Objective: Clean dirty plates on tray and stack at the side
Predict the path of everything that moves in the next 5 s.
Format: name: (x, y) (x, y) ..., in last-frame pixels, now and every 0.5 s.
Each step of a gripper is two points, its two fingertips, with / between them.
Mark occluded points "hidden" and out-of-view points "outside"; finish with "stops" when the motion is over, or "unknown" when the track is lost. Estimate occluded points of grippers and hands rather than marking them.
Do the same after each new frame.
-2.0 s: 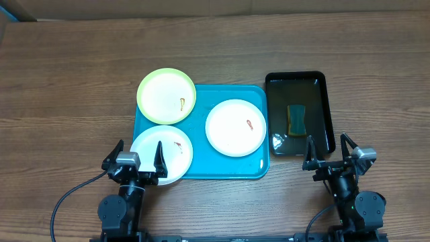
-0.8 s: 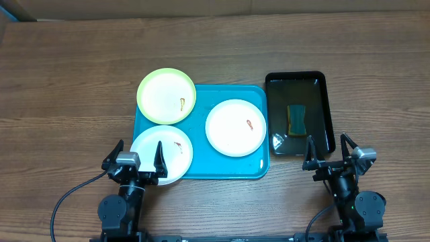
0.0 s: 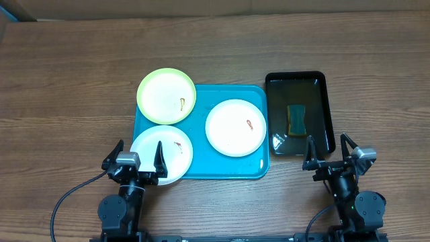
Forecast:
robot's left gripper: (123, 141)/(158, 142) (123, 141)/(158, 142) (123, 141)/(158, 142) (123, 141)/(158, 142) (123, 141)/(158, 142) (127, 143)/(165, 149) (161, 127)/(187, 119) (190, 124)/(198, 121) (195, 122)/(209, 121) (199, 128)/(207, 127) (201, 127)/(207, 127)

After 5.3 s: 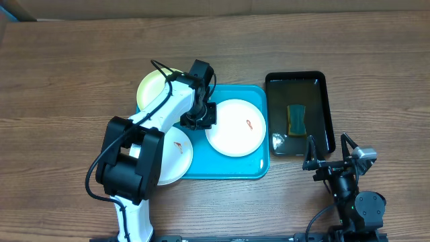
green and yellow sponge: (296, 120) (296, 120) (296, 120) (296, 120) (296, 120) (297, 121) (299, 121) (300, 124) (302, 127) (305, 121) (306, 118)
robot's right gripper: (309, 138)/(339, 136) (316, 137)/(349, 137) (302, 121)/(331, 128) (294, 122)/(314, 127) (297, 131)/(300, 132) (290, 117)/(305, 120) (289, 113)/(302, 116) (297, 126)/(298, 126) (302, 120)/(303, 120) stops

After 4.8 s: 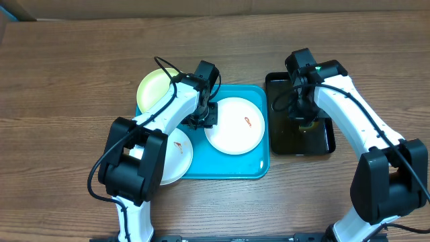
green and yellow sponge: (306, 119) (306, 116) (261, 115) (250, 122) (249, 128) (247, 125) (245, 120) (239, 119) (232, 109) (278, 100) (298, 114)
robot's right gripper: (307, 118)/(307, 118) (306, 116)/(306, 116) (255, 114)/(255, 114) (253, 121)/(253, 121) (253, 125)/(253, 125) (250, 126)/(253, 125) (248, 121)/(248, 121) (242, 124)/(242, 124) (233, 122)/(233, 122) (279, 104)/(279, 104) (297, 115)/(303, 116)

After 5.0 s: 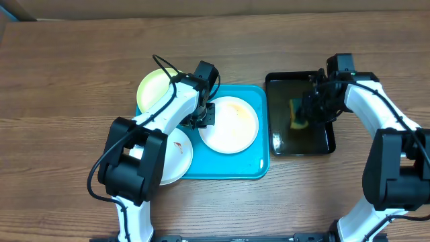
pinkish white plate: (228, 125) (228, 125) (230, 130) (228, 120) (229, 98) (241, 82) (264, 67) (281, 62) (290, 59) stops
robot's left gripper: (198, 125)/(200, 125) (196, 126)/(206, 126) (201, 130)/(202, 130) (198, 118)/(199, 118) (201, 94)/(201, 94) (206, 77)/(206, 77) (239, 66)/(239, 66) (255, 61)/(255, 61) (273, 55)/(273, 55) (270, 50)/(270, 50) (275, 47)/(275, 47)
robot's right gripper: (297, 115)/(303, 116) (311, 88)/(329, 95) (359, 70)/(387, 91) stops

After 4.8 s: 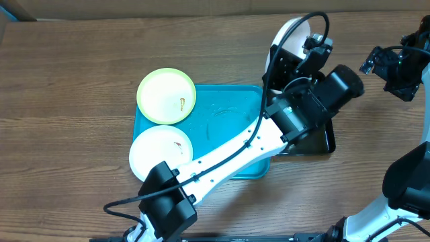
pinkish white plate: (288, 52) (294, 63) (236, 79) (109, 95) (88, 107) (94, 110) stops
robot's left gripper: (273, 47)/(273, 47) (270, 60)/(270, 60) (198, 63)/(198, 63) (74, 108)/(74, 108) (58, 125)/(58, 125) (71, 131)/(87, 113) (135, 124)/(142, 117) (140, 150)/(150, 144) (111, 164)/(126, 154) (118, 168)/(134, 158) (131, 173)/(136, 170)

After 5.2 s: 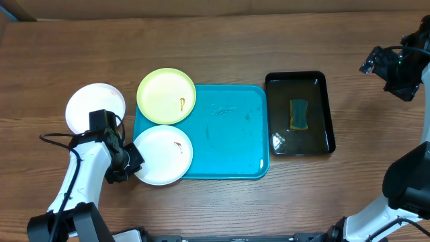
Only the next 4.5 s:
bluish white plate: (161, 155) (170, 157) (198, 151) (215, 142) (219, 135) (222, 131) (224, 133) (227, 134) (225, 135) (223, 136)
robot's left gripper: (131, 173)/(137, 170) (140, 172)/(140, 172) (167, 160)/(167, 160) (193, 137)/(194, 137) (191, 129)/(191, 129) (186, 129)/(196, 128) (191, 132)/(200, 131) (195, 136)/(201, 135) (193, 136)/(195, 136) (188, 135)/(192, 134)
robot's right gripper: (360, 70)/(387, 91) (360, 70)/(387, 91) (360, 70)/(387, 91) (360, 70)/(387, 91) (360, 70)/(387, 91) (360, 70)/(387, 91) (360, 70)/(387, 91) (360, 70)/(387, 91) (345, 78)/(367, 101) (298, 101)/(323, 110)

